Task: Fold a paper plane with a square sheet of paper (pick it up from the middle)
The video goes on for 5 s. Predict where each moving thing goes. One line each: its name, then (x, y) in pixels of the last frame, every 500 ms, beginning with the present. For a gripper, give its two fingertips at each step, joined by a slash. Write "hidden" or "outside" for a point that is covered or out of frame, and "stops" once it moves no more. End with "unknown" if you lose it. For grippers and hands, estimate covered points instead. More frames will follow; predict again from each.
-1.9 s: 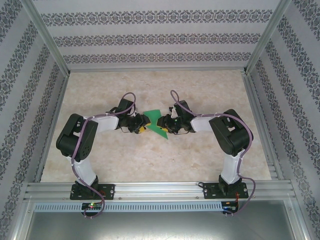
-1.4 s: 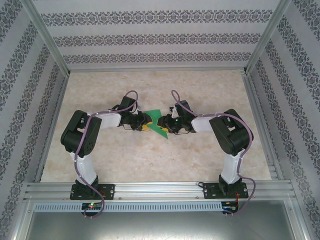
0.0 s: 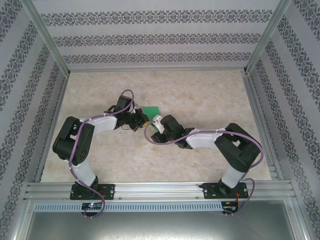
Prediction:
green folded paper: (154, 119) (152, 119) (151, 120) (149, 124) (148, 126) stops
robot's left gripper: (150, 122)/(150, 122) (150, 122)/(150, 122) (150, 122)/(150, 122) (137, 118)/(140, 112) (136, 126)/(139, 120) (144, 126)/(147, 123) (145, 127)/(148, 124) (147, 129)/(149, 126) stops
robot's right gripper: (154, 135)/(161, 128) (154, 130)/(160, 124) (155, 127)/(157, 125) (154, 128)/(154, 127) (152, 130)/(152, 130) (150, 130)/(150, 130) (150, 132)/(150, 132) (150, 132)/(150, 132) (150, 132)/(150, 132) (152, 132)/(154, 133) (153, 135)/(155, 135)

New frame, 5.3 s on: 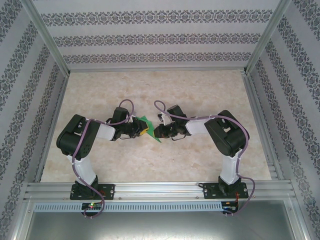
robot's right gripper: (154, 135)/(154, 136) (153, 136)/(154, 136) (153, 136)/(155, 136) (154, 137)/(156, 137) (155, 133)/(155, 133) (154, 137)/(154, 137) (155, 138)/(155, 138) (159, 140)/(159, 140) (161, 141)/(161, 141) (155, 139)/(155, 139) (155, 139)/(155, 139)

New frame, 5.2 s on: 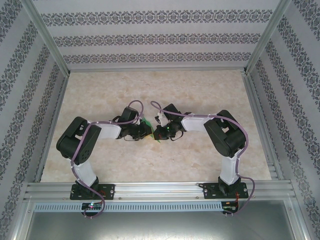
robot's left gripper: (151, 134)/(152, 133) (151, 134)/(152, 134) (151, 134)/(152, 133) (145, 128)/(146, 127) (140, 125)/(141, 125) (137, 125)/(138, 125) (129, 120)/(130, 120) (151, 129)/(152, 129) (151, 129)/(151, 129) (150, 129)/(150, 129) (137, 122)/(137, 122)

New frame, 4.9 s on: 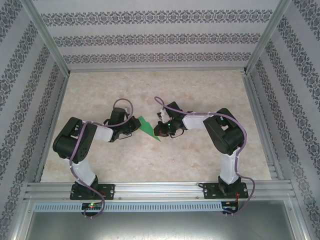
green folded paper: (144, 126) (144, 126) (146, 127) (146, 127) (146, 127) (147, 126) (153, 121) (158, 116) (165, 125) (161, 130) (162, 130)
robot's left gripper: (140, 124)/(140, 124) (127, 119)/(128, 118) (127, 118)/(133, 115) (132, 128)/(147, 123) (140, 127)/(154, 122) (139, 131)/(149, 127) (142, 129)/(144, 128) (151, 113)/(151, 113) (160, 124)/(160, 124) (156, 129)/(157, 129) (156, 129)/(156, 129)
robot's right gripper: (155, 135)/(155, 135) (155, 135)/(155, 135) (153, 131)/(158, 132) (171, 112)/(184, 114) (176, 114)/(189, 117) (175, 114)/(188, 117) (175, 115)/(187, 118) (177, 114)/(189, 117) (174, 116)/(183, 119) (159, 126)/(166, 127) (160, 128)/(170, 130)

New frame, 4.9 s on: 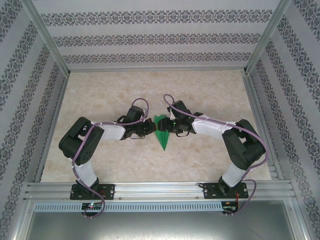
green folded paper: (162, 130) (162, 130) (162, 129) (162, 129) (162, 129) (168, 128) (168, 128) (168, 123) (168, 113) (167, 107) (167, 107)
robot's left gripper: (156, 129)/(156, 129) (156, 129)/(156, 129) (156, 129)/(156, 129) (156, 128)/(157, 128) (156, 129)/(157, 128) (135, 122)/(146, 115) (125, 126)/(139, 118) (123, 128)/(137, 120) (120, 129)/(135, 121) (120, 129)/(135, 121) (118, 126)/(133, 119)
robot's right gripper: (160, 127)/(168, 129) (159, 130)/(169, 131) (158, 135)/(166, 137) (160, 136)/(167, 137) (163, 135)/(166, 135) (169, 133)/(171, 133) (169, 133)/(172, 133) (170, 132)/(172, 132) (169, 112)/(171, 112) stops

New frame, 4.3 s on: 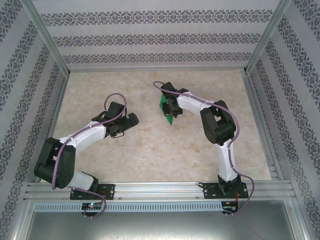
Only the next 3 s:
robot's left gripper: (120, 129)/(135, 121) (120, 129)/(134, 122) (109, 116)/(126, 109) (78, 118)/(96, 110) (82, 121)/(100, 117) (94, 115)/(111, 115) (95, 113)/(112, 113)
robot's right gripper: (169, 114)/(171, 114) (168, 114)/(171, 114) (167, 101)/(176, 101) (202, 96)/(221, 100) (212, 108)/(230, 110) (206, 110)/(223, 110) (207, 109)/(224, 109)

